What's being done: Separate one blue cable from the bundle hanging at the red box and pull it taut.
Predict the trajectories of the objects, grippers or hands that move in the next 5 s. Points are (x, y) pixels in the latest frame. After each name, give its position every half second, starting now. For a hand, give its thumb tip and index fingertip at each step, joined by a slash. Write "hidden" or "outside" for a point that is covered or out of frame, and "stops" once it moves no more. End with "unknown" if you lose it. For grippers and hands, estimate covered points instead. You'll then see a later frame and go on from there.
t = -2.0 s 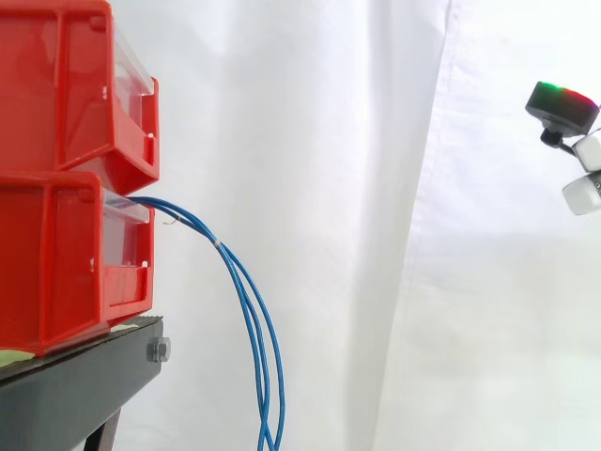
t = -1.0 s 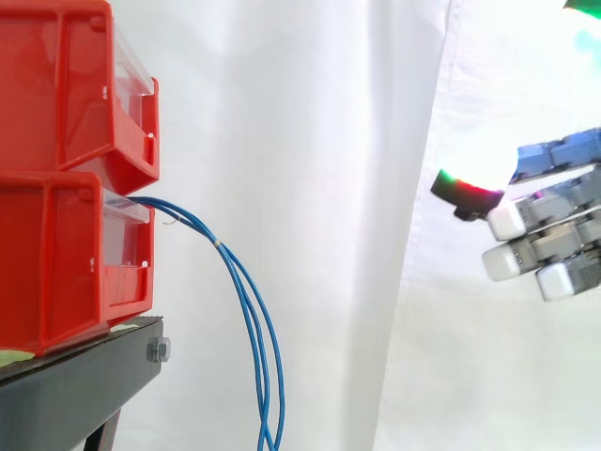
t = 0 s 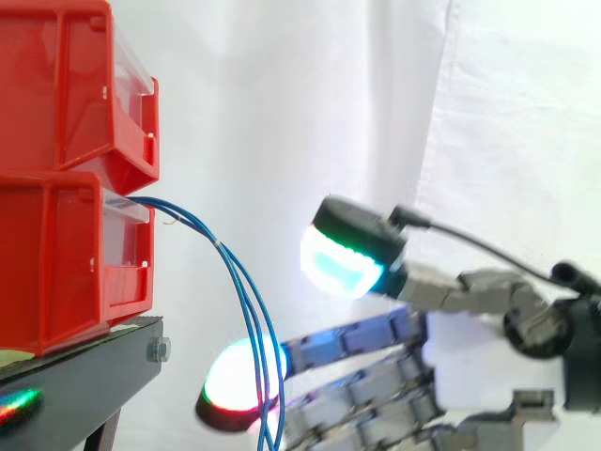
blue cable with yellow ties: (240, 293) (240, 293) (240, 293) (240, 293) (244, 291) (253, 287) (268, 278) (293, 263) (316, 249) (329, 238) (347, 227)
plain blue cable: (246, 296) (246, 296) (246, 296) (246, 296) (250, 293) (261, 286) (276, 277) (298, 264) (319, 251) (338, 243) (360, 236)
plain blue cable: (255, 291) (255, 291) (255, 291) (255, 291) (258, 289) (266, 285) (280, 277) (304, 266) (328, 255) (348, 251) (371, 246)
five-fingered robot hand: (328, 271)/(241, 371) (310, 268)/(217, 371) (295, 257)/(199, 356) (286, 231)/(192, 323) (283, 216)/(199, 299) (285, 220)/(218, 287) (288, 219)/(235, 273) (293, 210)/(251, 255) (298, 201)/(265, 238) (303, 185)/(269, 224) (312, 170)/(277, 210)

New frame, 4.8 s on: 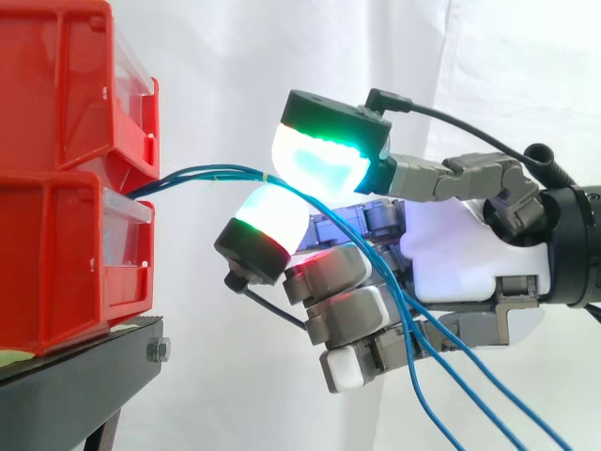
blue cable with yellow ties: (345, 228) (349, 225) (351, 219) (352, 216) (355, 223) (370, 225) (400, 202) (399, 174) (396, 151) stops
plain blue cable: (357, 237) (364, 235) (375, 235) (384, 235) (382, 231) (382, 216) (376, 178) (375, 157) (372, 138) (369, 129) (367, 125)
plain blue cable: (368, 248) (376, 243) (381, 237) (385, 230) (382, 225) (371, 209) (365, 172) (364, 151) (360, 133) (359, 124) (359, 120)
five-fingered robot hand: (309, 172)/(275, 211) (316, 167)/(279, 207) (315, 160)/(278, 197) (315, 157)/(277, 192) (315, 163)/(279, 201) (322, 162)/(287, 202) (349, 145)/(319, 183) (355, 124)/(320, 162) (358, 105)/(316, 143) (353, 97)/(318, 138) (348, 92)/(320, 135)

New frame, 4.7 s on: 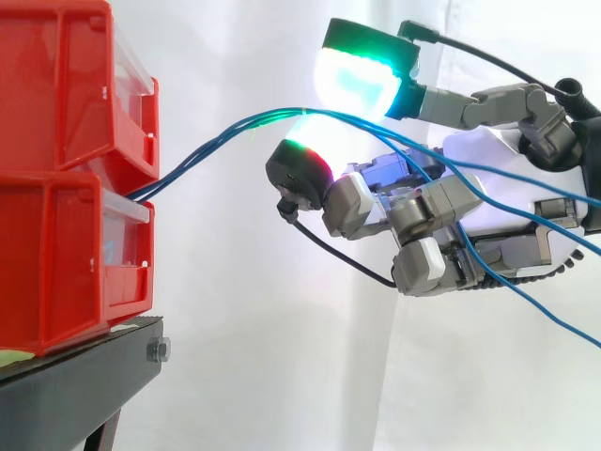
blue cable with yellow ties: (395, 148) (398, 148) (400, 148) (403, 148) (397, 144) (390, 141) (384, 138) stops
plain blue cable: (367, 125) (367, 124) (367, 124) (367, 123) (371, 126) (375, 128) (378, 131) (392, 148) (357, 189) (315, 234) (272, 279)
plain blue cable: (357, 119) (360, 120) (362, 121) (365, 121) (365, 121) (364, 120) (363, 119) (365, 123) (355, 110) (321, 188) (287, 265)
five-fingered robot hand: (347, 92)/(319, 136) (349, 91)/(321, 134) (352, 91)/(322, 132) (355, 90)/(324, 131) (355, 90)/(325, 130) (356, 90)/(325, 129) (356, 89)/(326, 128) (363, 93)/(329, 127) (348, 86)/(331, 126) stops

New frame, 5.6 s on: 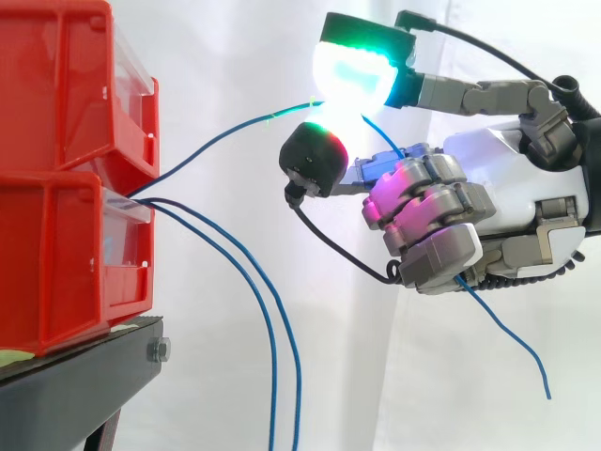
blue cable with yellow ties: (386, 138) (387, 134) (390, 154) (393, 173) (393, 188) (388, 194) (388, 195) (386, 197) (380, 206) (374, 215) (373, 214)
five-fingered robot hand: (346, 83)/(333, 121) (345, 71)/(332, 120) (352, 99)/(341, 144) (360, 126)/(350, 168) (359, 143)/(352, 185) (350, 148)/(348, 192) (355, 154)/(350, 194) (357, 145)/(347, 199) (359, 169)/(351, 215) (360, 193)/(355, 231) (358, 194)/(354, 232)

